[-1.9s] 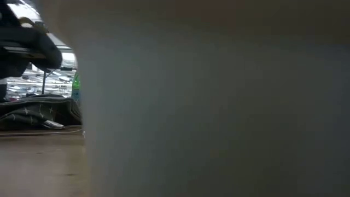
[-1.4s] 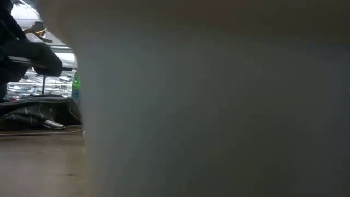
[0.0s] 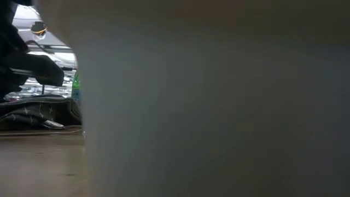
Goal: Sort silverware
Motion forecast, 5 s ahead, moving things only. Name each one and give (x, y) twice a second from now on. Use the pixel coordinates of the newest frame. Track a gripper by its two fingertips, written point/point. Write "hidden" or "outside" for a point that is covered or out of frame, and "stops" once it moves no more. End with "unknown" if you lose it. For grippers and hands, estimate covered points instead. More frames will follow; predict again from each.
black gripper: outside outside outside outside (1, 123)/(0, 119) (27, 122)/(27, 118) (69, 120)/(73, 116) (112, 118)/(118, 115) (119, 119)/(129, 115) (107, 121)/(118, 117) (115, 90)/(126, 87)

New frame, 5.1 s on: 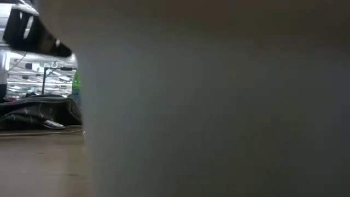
black gripper: (118, 82)/(129, 79) (112, 60)/(123, 57) (112, 65)/(123, 63) (116, 71)/(127, 68) (120, 74)/(131, 71) (120, 74)/(131, 71) (120, 74)/(131, 71) (120, 74)/(131, 71) (120, 74)/(131, 71) (120, 74)/(131, 71) (118, 71)/(129, 69)

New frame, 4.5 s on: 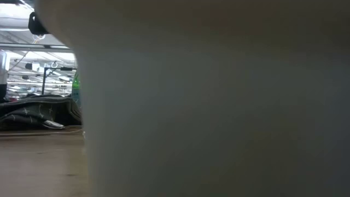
black gripper: (120, 74)/(131, 71) (118, 71)/(129, 69) (116, 69)/(127, 66) (115, 67)/(126, 64) (115, 66)/(126, 63) (115, 66)/(126, 63) (115, 66)/(126, 63) (112, 65)/(123, 62) (109, 64)/(120, 61) (108, 63)/(119, 60) (107, 67)/(118, 64)

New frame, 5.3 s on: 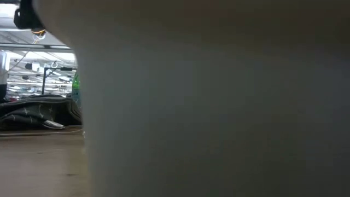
black gripper: (107, 71)/(118, 68) (96, 99)/(98, 95) (85, 127)/(79, 123) (80, 136)/(81, 129) (83, 134)/(83, 131) (88, 119)/(89, 116) (94, 103)/(95, 101) (97, 94)/(99, 92) outside outside outside

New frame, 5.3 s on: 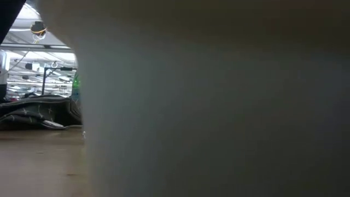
white plastic bin: (213, 97) (213, 97) (213, 97) (226, 97) (233, 96) stops
black gripper: outside outside outside outside outside outside (109, 47)/(116, 44) (90, 83)/(98, 71) (107, 79)/(112, 74) stops

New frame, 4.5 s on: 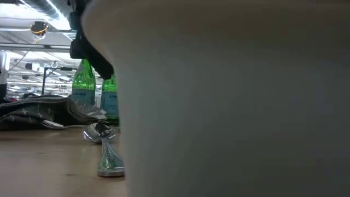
black gripper: (107, 79)/(112, 74) (109, 78)/(114, 73) (106, 78)/(111, 72) (94, 74)/(101, 66) (78, 69)/(87, 60) (82, 68)/(93, 60) (84, 65)/(96, 57) (92, 84)/(106, 74) (96, 121)/(111, 113) (98, 133)/(115, 125) (100, 143)/(116, 137)

